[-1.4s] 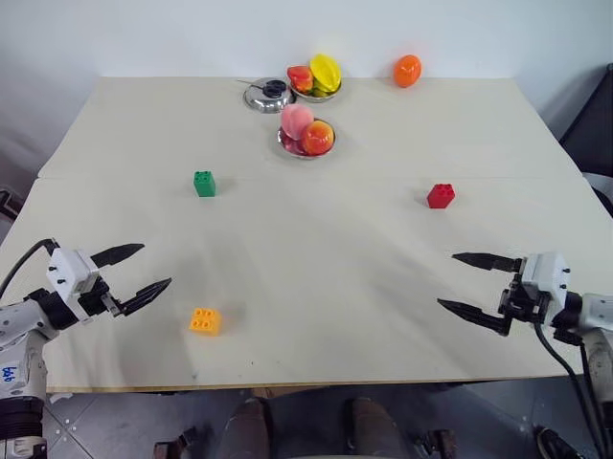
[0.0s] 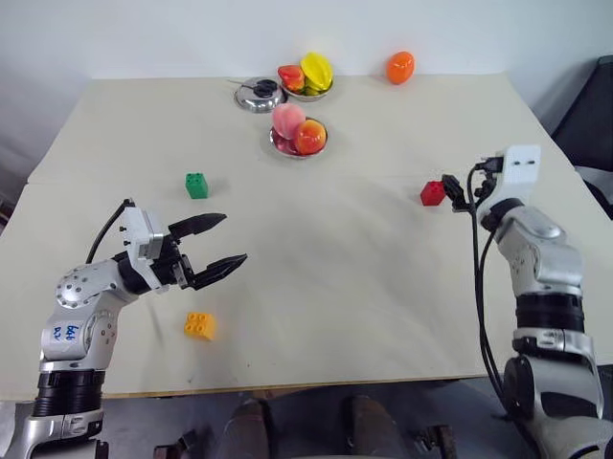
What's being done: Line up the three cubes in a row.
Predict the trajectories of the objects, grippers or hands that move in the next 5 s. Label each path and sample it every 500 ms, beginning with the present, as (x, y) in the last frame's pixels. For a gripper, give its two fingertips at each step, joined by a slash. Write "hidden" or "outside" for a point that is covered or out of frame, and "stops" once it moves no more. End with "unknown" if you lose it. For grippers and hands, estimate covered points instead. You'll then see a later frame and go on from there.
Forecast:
red toy block: (433, 193) (419, 216) (403, 247) (393, 271) (394, 265) (393, 262) (397, 262) (401, 264) (406, 266) stops
green toy block: (196, 186) (194, 186) (192, 186) (192, 186) (194, 186) (193, 186) (199, 185) (206, 184) (211, 182) (213, 182) (226, 175)
yellow toy block: (199, 326) (199, 327) (198, 327) (197, 328) (199, 327) (198, 327) (203, 323) (207, 322) stops
left gripper: (227, 216)/(248, 255) (225, 219)/(245, 258) (222, 223)/(242, 263) (219, 230)/(239, 271) (217, 229)/(236, 269) (166, 220)/(195, 253) (78, 265)/(121, 270) (165, 188)/(205, 195) (193, 176)/(229, 177) (202, 179)/(233, 180) (221, 169)/(243, 179)
right gripper: (477, 176)/(443, 176) (436, 205)/(413, 211) (401, 238)/(392, 251) (374, 263)/(378, 282) (376, 248)/(382, 282) (400, 213)/(401, 260) (441, 208)/(422, 249) (434, 204)/(414, 245) (428, 208)/(406, 247) (427, 208)/(405, 246) (439, 221)/(418, 261)

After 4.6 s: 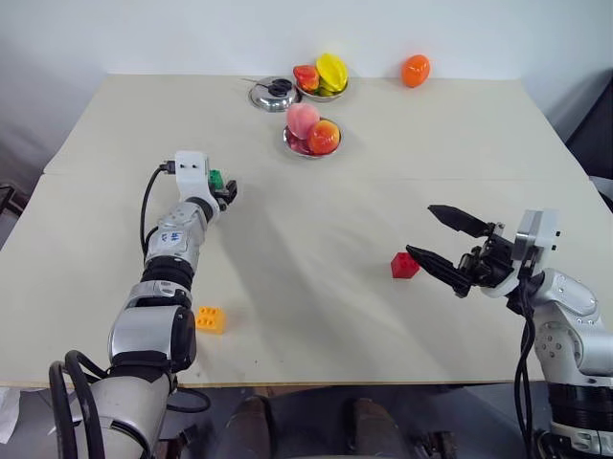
green toy block: (214, 182) (229, 173) (297, 214) (350, 252) (359, 261) (355, 262) stops
yellow toy block: (210, 319) (211, 319) (214, 317) hidden hidden (216, 315) (212, 316) (211, 316) (208, 317) (246, 270) (303, 257)
left gripper: (203, 180)/(234, 181) (226, 166)/(245, 179) (300, 205)/(307, 227) (353, 243)/(356, 266) (357, 241)/(360, 268) (341, 218)/(340, 255) (205, 262)/(213, 301) (166, 291)/(177, 330) (221, 297)/(227, 339) (253, 257)/(258, 282) (311, 249)/(313, 270)
right gripper: (427, 208)/(405, 246) (442, 224)/(422, 265) (460, 265)/(448, 316) (465, 282)/(455, 336) (463, 279)/(450, 331) (464, 272)/(450, 323) (419, 277)/(419, 334) (402, 282)/(409, 344) (411, 295)/(418, 357) (427, 296)/(427, 354) (433, 295)/(430, 353)

